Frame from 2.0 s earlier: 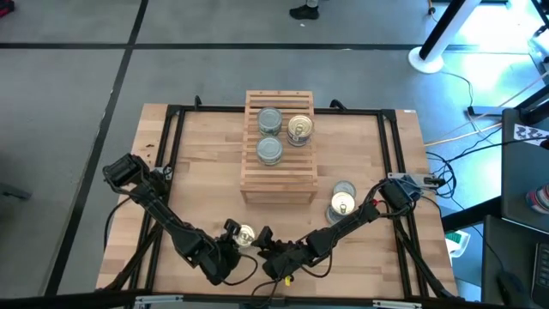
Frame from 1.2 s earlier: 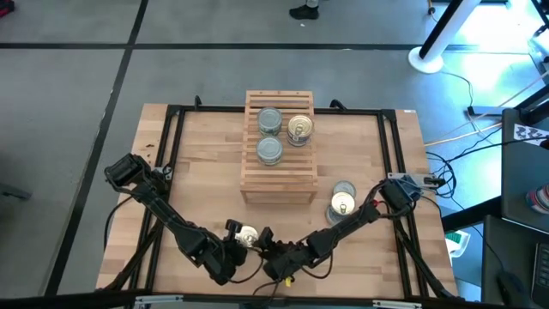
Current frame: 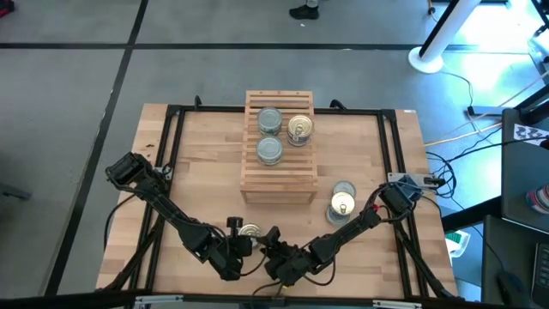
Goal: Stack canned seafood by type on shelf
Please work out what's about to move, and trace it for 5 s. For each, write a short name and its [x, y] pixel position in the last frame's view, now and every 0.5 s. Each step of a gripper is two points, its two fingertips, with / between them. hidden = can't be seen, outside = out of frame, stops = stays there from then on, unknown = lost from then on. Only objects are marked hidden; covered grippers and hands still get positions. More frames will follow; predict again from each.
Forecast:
gold-lid pull-tab can: [250, 234] [253, 234] [253, 234] [253, 234] [254, 235] [255, 235] [256, 236] [257, 238] [259, 237] [265, 234] [281, 218]
robot's left gripper: [249, 247]/[249, 247] [252, 246]/[252, 246] [252, 246]/[252, 246] [252, 246]/[252, 246] [253, 246]/[253, 246] [254, 246]/[254, 246] [255, 247]/[255, 247] [256, 248]/[256, 248] [257, 248]/[257, 249] [263, 251]/[262, 255] [268, 247]/[268, 248]
robot's right gripper: [260, 248]/[256, 239] [262, 251]/[258, 242] [263, 250]/[261, 239] [262, 251]/[260, 240] [262, 251]/[259, 238] [262, 254]/[258, 239] [262, 248]/[259, 234] [261, 243]/[259, 233] [261, 242]/[259, 233] [267, 243]/[265, 235] [286, 224]/[285, 215]

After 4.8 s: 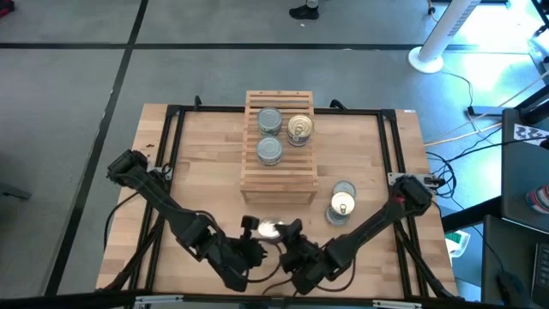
gold-lid pull-tab can: [271, 230] [297, 200] [315, 168] [317, 133] [317, 131] [318, 129] [318, 126] [306, 132] [298, 129] [296, 124] [297, 121]
robot's left gripper: [267, 253]/[266, 256] [273, 231]/[273, 231] [286, 183]/[286, 183] [294, 153]/[294, 153] [291, 132]/[291, 133] [290, 133]/[290, 134] [290, 134]/[290, 134] [290, 134]/[290, 134] [290, 134]/[290, 134] [287, 138]/[287, 138] [292, 136]/[292, 136]
robot's right gripper: [276, 233]/[275, 226] [301, 205]/[302, 196] [319, 173]/[320, 166] [323, 138]/[323, 131] [325, 134]/[324, 127] [324, 133]/[323, 125] [324, 132]/[324, 122] [311, 136]/[312, 124] [302, 134]/[301, 123] [305, 127]/[304, 115] [304, 131]/[302, 117]

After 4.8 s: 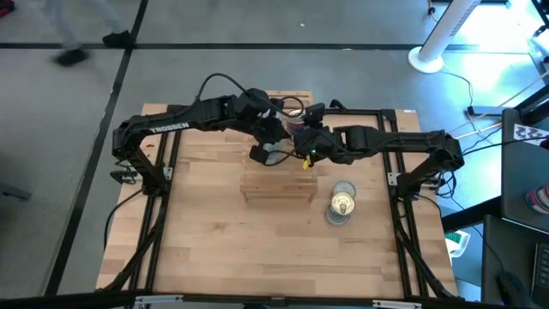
robot's left gripper: [290, 138]/[290, 138] [293, 137]/[293, 138] [295, 132]/[295, 132] [295, 134]/[295, 134] [293, 133]/[293, 133] [293, 133]/[293, 133] [288, 134]/[288, 134] [288, 151]/[287, 152] [291, 181]/[290, 182] [306, 207]/[306, 207] [307, 225]/[306, 225]
robot's right gripper: [305, 128]/[304, 116] [303, 134]/[301, 119] [302, 135]/[300, 120] [300, 137]/[298, 122] [298, 139]/[294, 124] [296, 137]/[293, 122] [300, 143]/[296, 127] [332, 169]/[330, 152] [351, 192]/[351, 173] [357, 197]/[360, 181] [354, 193]/[360, 181]

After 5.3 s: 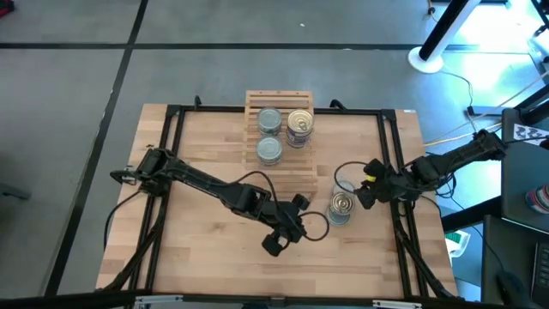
robot's left gripper: [305, 233]/[305, 234] [305, 240]/[305, 241] [315, 253]/[314, 253] [321, 244]/[321, 244] [323, 244]/[322, 245] [322, 244]/[322, 245] [323, 244]/[322, 245] [323, 244]/[322, 244] [323, 244]/[323, 244] [324, 240]/[324, 240] [329, 235]/[326, 241]
robot's right gripper: [354, 192]/[361, 184] [353, 193]/[361, 186] [350, 197]/[357, 190] [350, 196]/[356, 189] [345, 195]/[349, 187] [346, 199]/[349, 190] [346, 201]/[349, 193] [346, 203]/[347, 200] [346, 203]/[346, 202] stops

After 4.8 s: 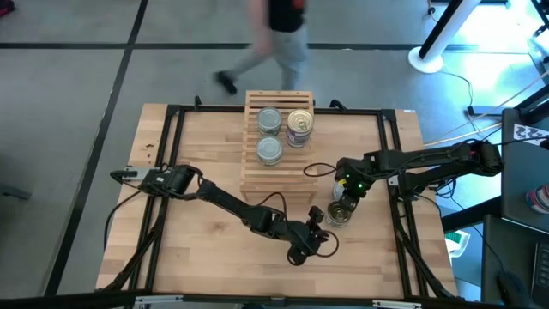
gold-lid pull-tab can: [338, 214] [339, 216] [338, 218] [334, 214] [328, 201] [317, 180] [309, 169] [307, 165] [304, 161] stops
robot's left gripper: [328, 238]/[327, 240] [330, 230]/[325, 239] [329, 232]/[324, 242] [328, 229]/[324, 239] [325, 218]/[323, 229] [316, 201]/[314, 213] [314, 183]/[313, 195] [310, 163]/[310, 176] [303, 160]/[303, 173] [302, 160]/[302, 173] [302, 166]/[302, 178]
robot's right gripper: [343, 204]/[343, 204] [344, 206]/[344, 206] [341, 209]/[341, 209] [341, 209]/[341, 209] [334, 194]/[334, 194] [328, 171]/[328, 171] [318, 158]/[318, 158] [313, 156]/[313, 156] [312, 156]/[312, 156] [311, 157]/[313, 155] [306, 154]/[310, 151]

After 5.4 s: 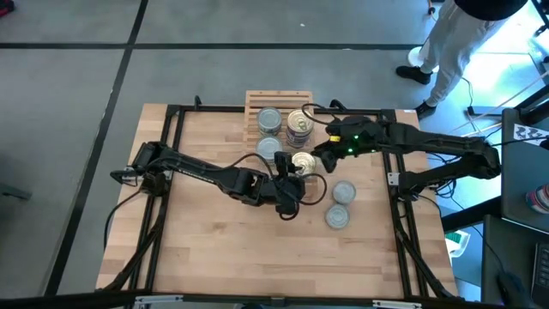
robot's left gripper: [302, 168]/[302, 181] [302, 164]/[303, 177] [302, 165]/[303, 178] [304, 184]/[303, 197] [303, 189]/[303, 202] stops
robot's right gripper: [311, 153]/[314, 149] [331, 164]/[332, 159] [342, 199]/[343, 193] [349, 208]/[351, 203] [345, 212]/[347, 207] [346, 214]/[349, 210] [344, 217]/[350, 208] [346, 212]/[352, 205] [345, 213]/[351, 206] [345, 216]/[350, 210] [341, 221]/[346, 215]

